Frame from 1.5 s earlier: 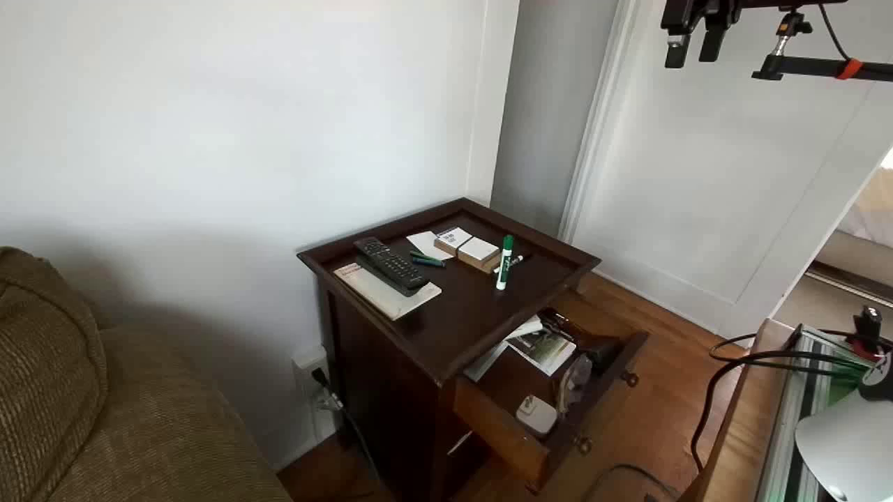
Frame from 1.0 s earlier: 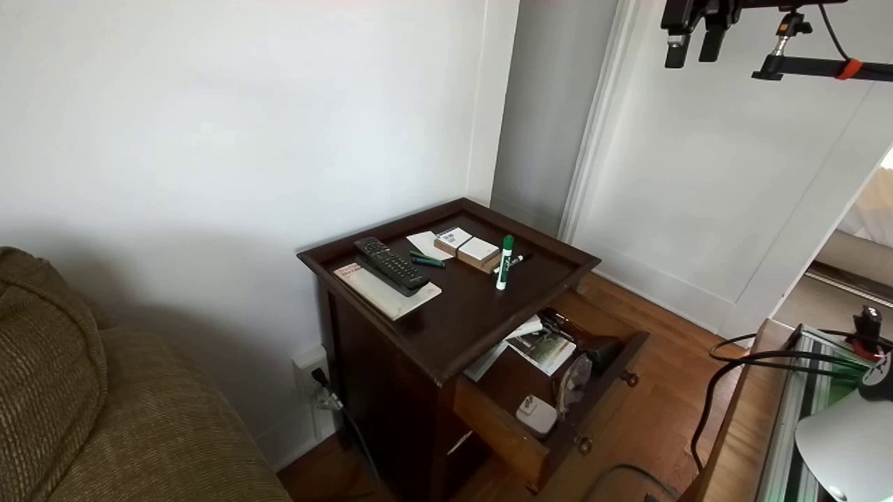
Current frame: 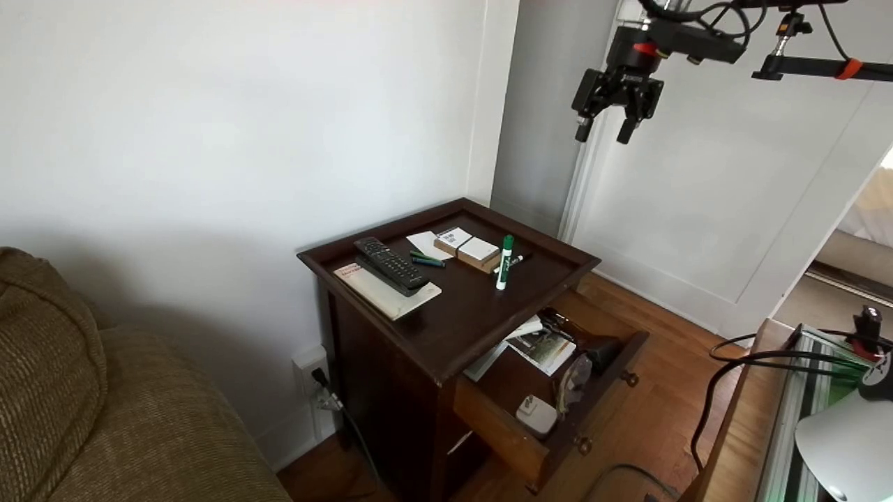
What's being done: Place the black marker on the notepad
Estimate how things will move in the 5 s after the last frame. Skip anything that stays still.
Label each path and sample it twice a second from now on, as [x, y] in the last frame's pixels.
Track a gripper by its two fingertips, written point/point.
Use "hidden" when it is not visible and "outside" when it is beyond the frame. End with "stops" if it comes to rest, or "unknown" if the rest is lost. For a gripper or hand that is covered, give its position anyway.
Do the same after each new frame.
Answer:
gripper: [620, 143]/[582, 142] [573, 200]/[534, 195] [564, 211]/[526, 205] [579, 221]/[539, 213] [576, 234]/[537, 225] [564, 250]/[526, 242] [555, 258]/[518, 250] [542, 260]/[521, 255] [533, 256]/[528, 255] [538, 252]/[533, 250] [524, 240]/[519, 238]

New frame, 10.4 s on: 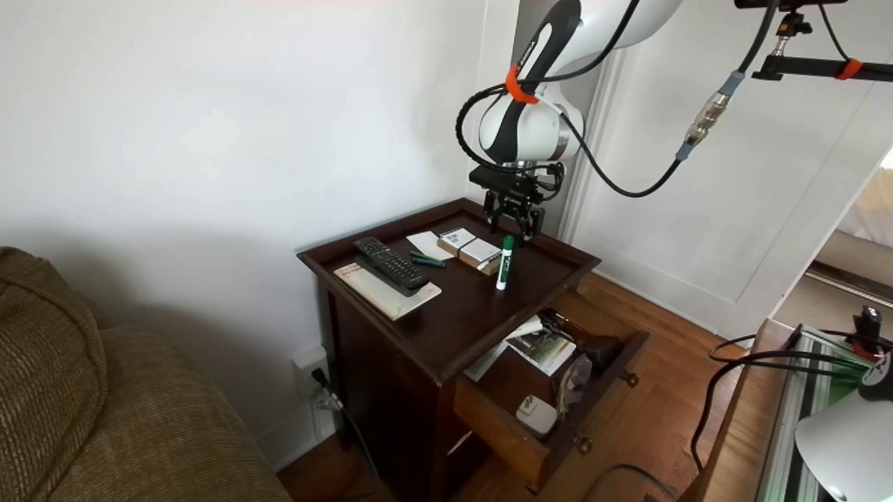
gripper: [522, 246]/[495, 233] [527, 245]/[503, 236] [520, 246]/[514, 244] [517, 246]/[516, 246] [525, 249]/[507, 243] stops

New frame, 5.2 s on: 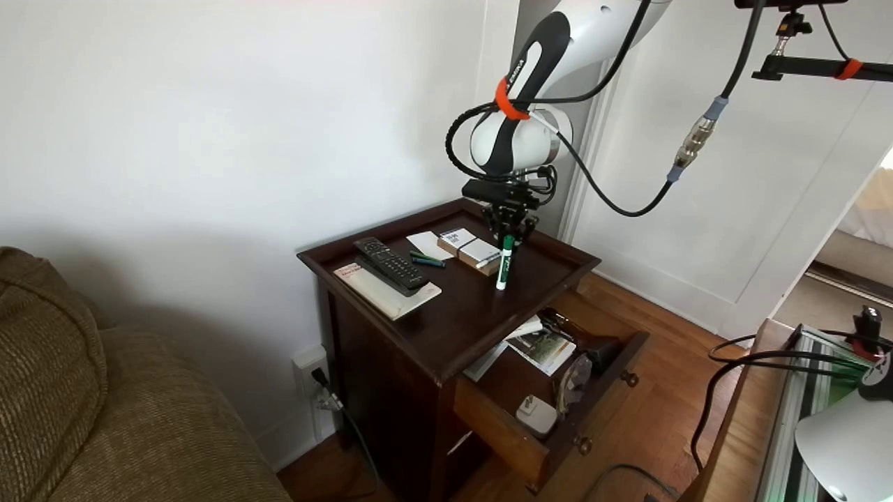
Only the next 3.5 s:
gripper: [515, 251]/[503, 248] [518, 251]/[492, 243] [522, 245]/[490, 235] [519, 227]/[482, 221] [515, 213]/[478, 212] [516, 208]/[482, 211] [525, 196]/[493, 202] [530, 190]/[498, 198]

